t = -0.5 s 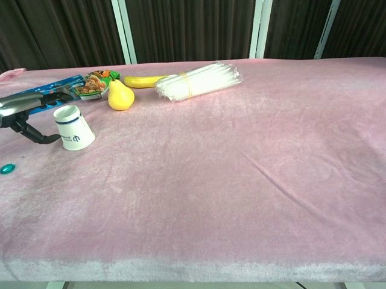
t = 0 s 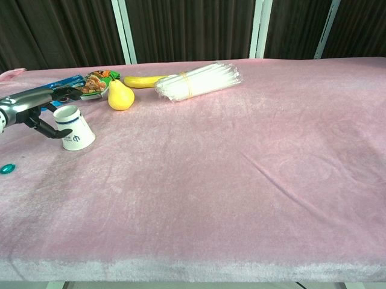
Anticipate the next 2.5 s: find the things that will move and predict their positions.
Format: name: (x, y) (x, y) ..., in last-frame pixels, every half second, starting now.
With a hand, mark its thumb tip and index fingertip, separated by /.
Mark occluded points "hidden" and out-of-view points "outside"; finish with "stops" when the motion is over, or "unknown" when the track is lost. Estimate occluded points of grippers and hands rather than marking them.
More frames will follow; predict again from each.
white paper cup: (74, 128) (73, 127) (27, 123) (3, 145) (0, 161) (0, 166)
left robot hand: (72, 131)/(83, 93) (78, 123)/(82, 111) (31, 120)/(39, 107) (3, 141)/(11, 127) (0, 154)/(5, 135) (0, 151)/(4, 110)

